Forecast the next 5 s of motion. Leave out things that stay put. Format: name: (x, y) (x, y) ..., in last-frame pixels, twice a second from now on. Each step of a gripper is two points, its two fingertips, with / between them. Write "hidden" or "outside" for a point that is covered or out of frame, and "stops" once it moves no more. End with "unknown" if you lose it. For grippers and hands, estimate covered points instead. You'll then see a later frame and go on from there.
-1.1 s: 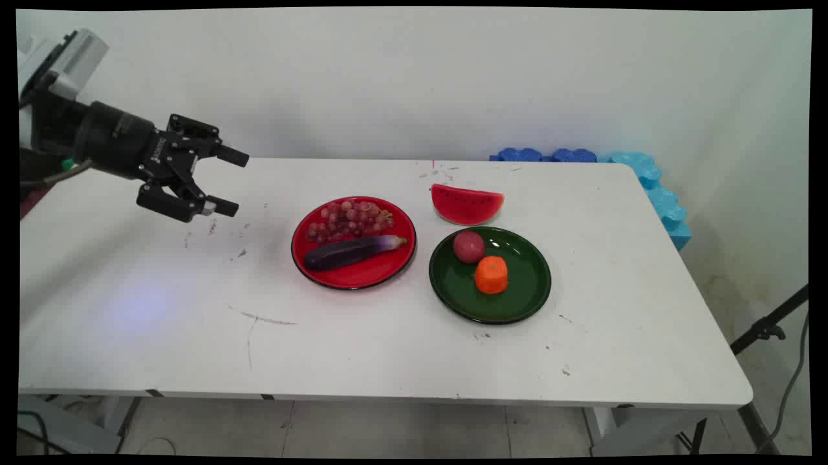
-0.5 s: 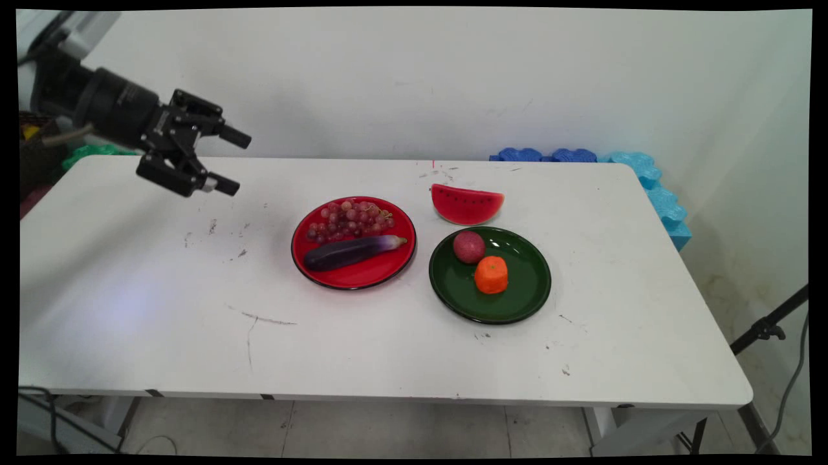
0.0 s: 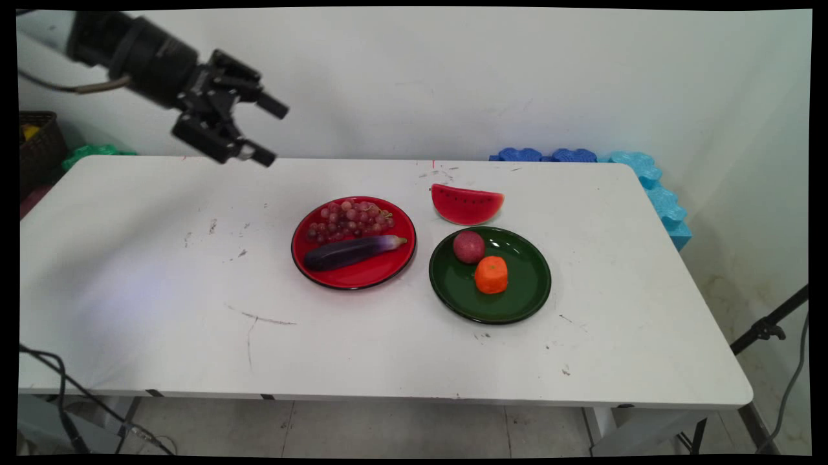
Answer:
orange toy pepper: (490, 275) (490, 275) (490, 275) (490, 275) (490, 275) (490, 275) (492, 277) (497, 273) (493, 251) (462, 252) (441, 271)
black two-finger gripper: (286, 114)/(273, 161) (366, 123)/(355, 173) (432, 151)/(423, 201) (467, 196)/(458, 244) (479, 220)/(472, 265) (490, 243)/(485, 285) (498, 256)/(493, 290) (502, 255)/(500, 282) (497, 233)/(495, 261) (466, 233)/(461, 262) (446, 252)/(441, 281)

